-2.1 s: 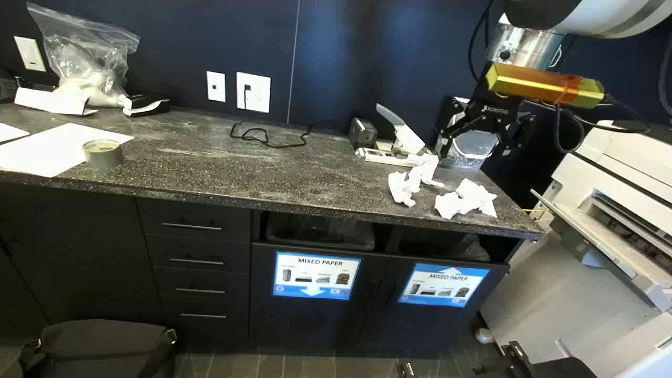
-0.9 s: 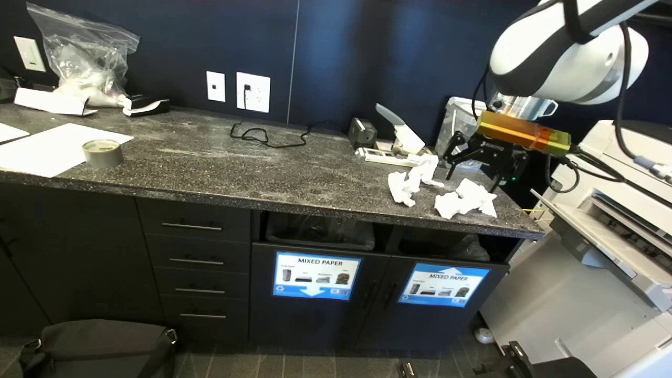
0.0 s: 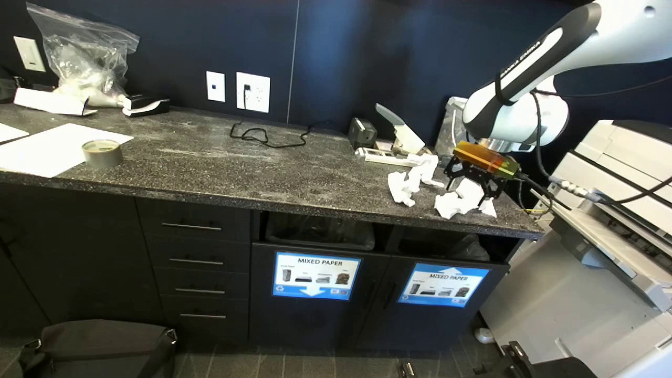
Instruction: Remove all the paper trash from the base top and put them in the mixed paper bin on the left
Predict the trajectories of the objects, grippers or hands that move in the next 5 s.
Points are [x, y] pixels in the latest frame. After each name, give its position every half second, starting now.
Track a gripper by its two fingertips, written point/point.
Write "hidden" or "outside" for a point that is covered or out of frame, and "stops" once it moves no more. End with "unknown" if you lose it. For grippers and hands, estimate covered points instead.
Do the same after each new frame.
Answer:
small crumpled white paper: [452, 205] [452, 205] [451, 204] [449, 203] [448, 203] [448, 206] [446, 212] [444, 230] [436, 245] [430, 248] [426, 248]
gripper: [479, 204]/[450, 189] [470, 206]/[444, 192] [466, 212]/[442, 198] [460, 214]/[442, 204] [453, 210]/[446, 206] [451, 212]/[446, 210] [446, 215]/[440, 214] [443, 231]/[437, 230] [433, 244]/[428, 244] [425, 255]/[420, 254] [421, 255]/[416, 255]

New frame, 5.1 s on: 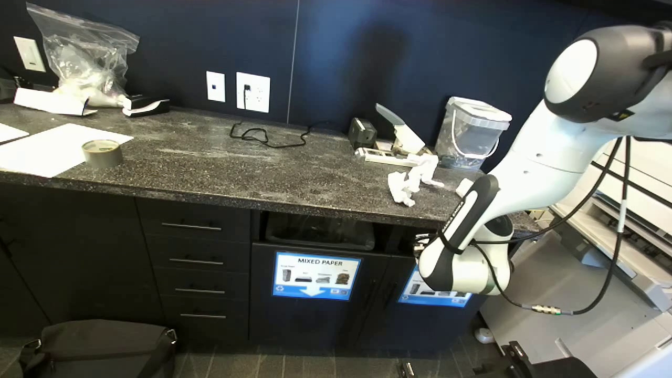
gripper: [421, 255]/[416, 255] [422, 249]/[417, 249] [418, 241]/[413, 241] [415, 239]/[411, 240] [418, 240]/[408, 241] [426, 241]/[405, 242] [431, 241]/[408, 242] [437, 233]/[413, 234] [434, 236]/[410, 238] [440, 240]/[415, 244] [444, 235]/[419, 239]

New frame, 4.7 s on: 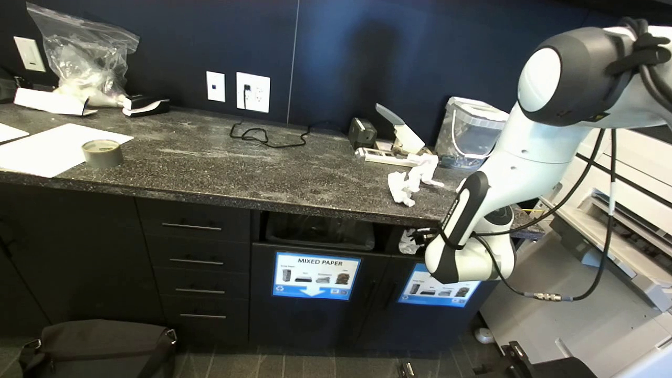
gripper: [443, 237]/[419, 242] [443, 235]/[418, 239] [443, 236]/[419, 241] [448, 217]/[424, 219] [446, 168]/[421, 166] [427, 162]/[404, 159] [411, 173]/[388, 171] [413, 176]/[390, 177] [418, 170]/[395, 174] [429, 168]/[402, 170] [435, 173]/[407, 171]

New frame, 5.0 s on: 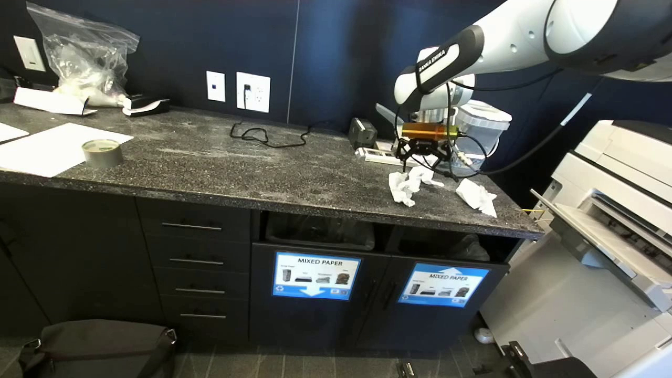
crumpled white paper wad: [403, 188] [403, 188] [401, 189] [398, 190] [396, 189] [397, 189] [410, 191] [424, 193] [441, 201] [446, 210] [443, 223]
gripper: [435, 173]/[407, 171] [430, 183]/[403, 177] [427, 199]/[401, 190] [421, 206]/[396, 196] [413, 205]/[394, 197] [402, 201]/[397, 199] [402, 199]/[398, 198] [422, 202]/[419, 201] [447, 212]/[443, 212] [450, 219]/[446, 219] [442, 229]/[439, 229]

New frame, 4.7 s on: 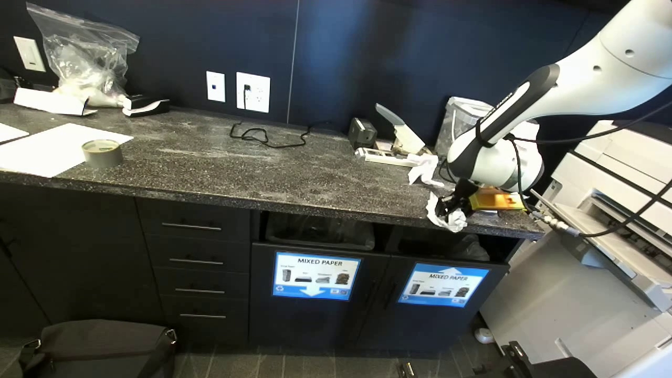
crumpled white paper wad: [446, 213] [441, 228] [436, 242] [432, 250] [427, 244] [421, 240] [419, 240] [416, 239] [416, 239] hidden hidden
gripper: [448, 222]/[445, 222] [438, 233]/[435, 233] [429, 251]/[425, 252] [432, 255]/[428, 255] [427, 240]/[423, 241] [424, 240]/[420, 241] [421, 239]/[418, 240] [427, 239]/[412, 241] [436, 238]/[413, 241] [455, 241]/[430, 242] [440, 240]/[416, 240]

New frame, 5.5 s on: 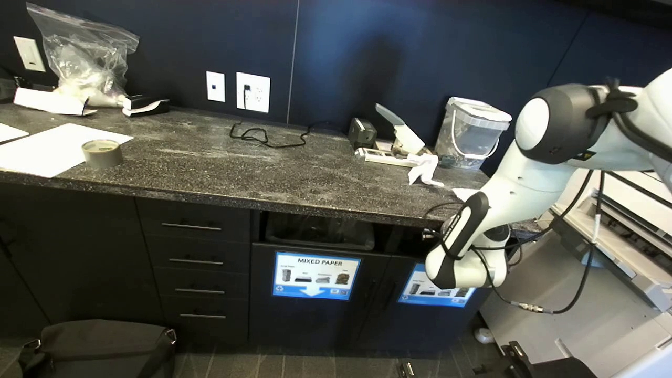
gripper: [441, 238]/[417, 239] [455, 236]/[430, 237] [481, 200]/[453, 200] [484, 162]/[456, 158] [455, 156]/[430, 149] [439, 158]/[416, 151] [434, 168]/[412, 161] [433, 176]/[411, 170] [431, 178]/[412, 173] [425, 176]/[418, 174] [420, 178]/[418, 178]

